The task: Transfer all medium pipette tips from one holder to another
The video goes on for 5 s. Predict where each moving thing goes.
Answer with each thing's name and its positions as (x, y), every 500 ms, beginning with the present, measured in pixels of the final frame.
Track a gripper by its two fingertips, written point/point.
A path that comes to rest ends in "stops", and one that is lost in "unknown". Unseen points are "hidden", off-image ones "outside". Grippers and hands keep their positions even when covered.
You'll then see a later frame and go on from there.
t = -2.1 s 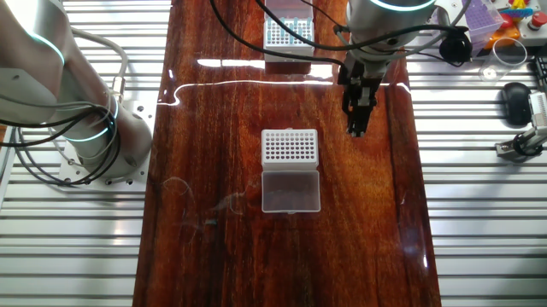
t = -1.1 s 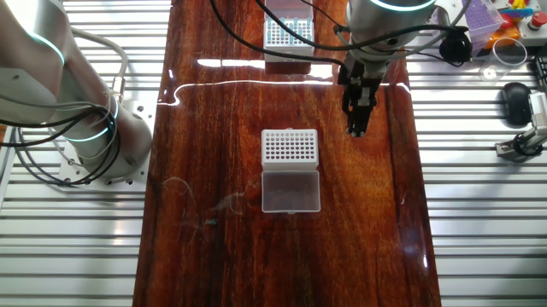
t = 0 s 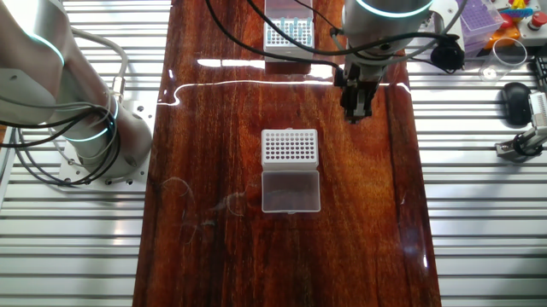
gripper: (349, 101)/(349, 121) (348, 111)/(348, 112) (348, 111)/(348, 111) (348, 111)/(348, 111) (349, 111)/(349, 111) (348, 111)/(348, 111) (347, 111)/(347, 111) (347, 111)/(347, 111) (346, 105)/(346, 105) (342, 81)/(342, 81) (341, 80)/(341, 80)

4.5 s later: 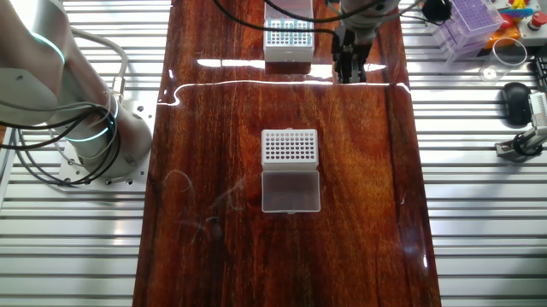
gripper: (342, 81)/(342, 81) (341, 80)/(341, 80) (342, 80)/(342, 80) (336, 72)/(336, 72) (326, 55)/(326, 55) (325, 55)/(325, 55) (317, 31)/(319, 38) (314, 26)/(316, 39) (314, 25)/(316, 39) (310, 29)/(312, 43) (309, 30)/(312, 43)

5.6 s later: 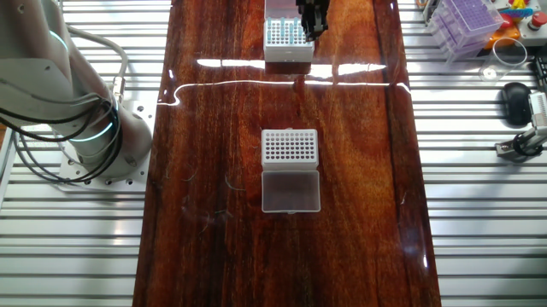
blue pipette tip: (309, 40) (309, 40) (309, 40) (309, 40) (308, 40) (307, 38) (306, 36) (306, 32) (306, 26) (306, 27) (307, 46)
gripper: (307, 33)/(309, 40) (308, 33)/(309, 40) (307, 35)/(309, 42) (307, 36)/(309, 43) (308, 39)/(309, 41) (308, 35)/(308, 37) (306, 31)/(307, 33) (306, 22)/(307, 24) (304, 15)/(305, 17) (305, 16)/(306, 17) (305, 45)/(306, 47)

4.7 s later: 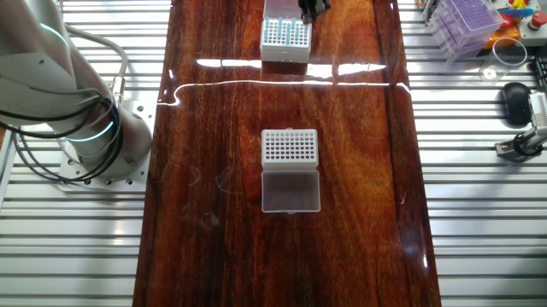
blue pipette tip: (306, 30) (307, 56) (306, 70) (300, 91) (296, 108) (294, 123) (292, 133) (292, 139) (293, 145) (291, 147) (289, 150)
gripper: (306, 24)/(307, 26) (306, 50)/(307, 52) (306, 61)/(307, 63) (298, 87)/(299, 89) (301, 88)/(302, 90) (293, 116)/(294, 119) (291, 119)/(292, 121) (291, 128)/(292, 131) (292, 135)/(293, 137) (290, 137)/(291, 139) (287, 139)/(288, 141)

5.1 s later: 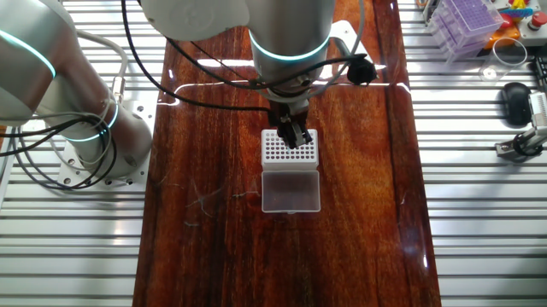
gripper: (287, 139)/(288, 141) (288, 141)/(289, 143) (288, 142)/(289, 144) (289, 142)/(290, 144) (288, 139)/(291, 147) (289, 142)/(289, 142) (292, 136)/(292, 136) (300, 100)/(300, 100) (297, 96)/(297, 96) (293, 63)/(293, 63) (291, 59)/(291, 59)

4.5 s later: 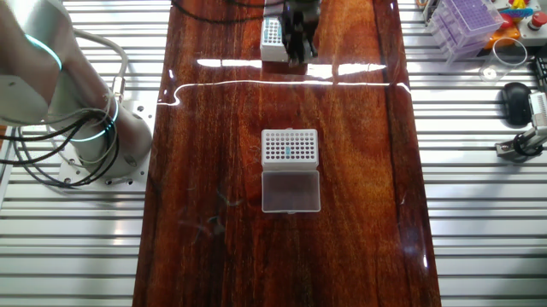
gripper: (293, 63)/(293, 63) (291, 59)/(291, 59) (296, 30)/(296, 30) (296, 29)/(296, 29) (308, 16)/(309, 17) (307, 13)/(310, 19) (307, 15)/(310, 21) (305, 19)/(308, 25) (305, 22)/(307, 26) (305, 22)/(306, 23) (304, 16)/(305, 17)

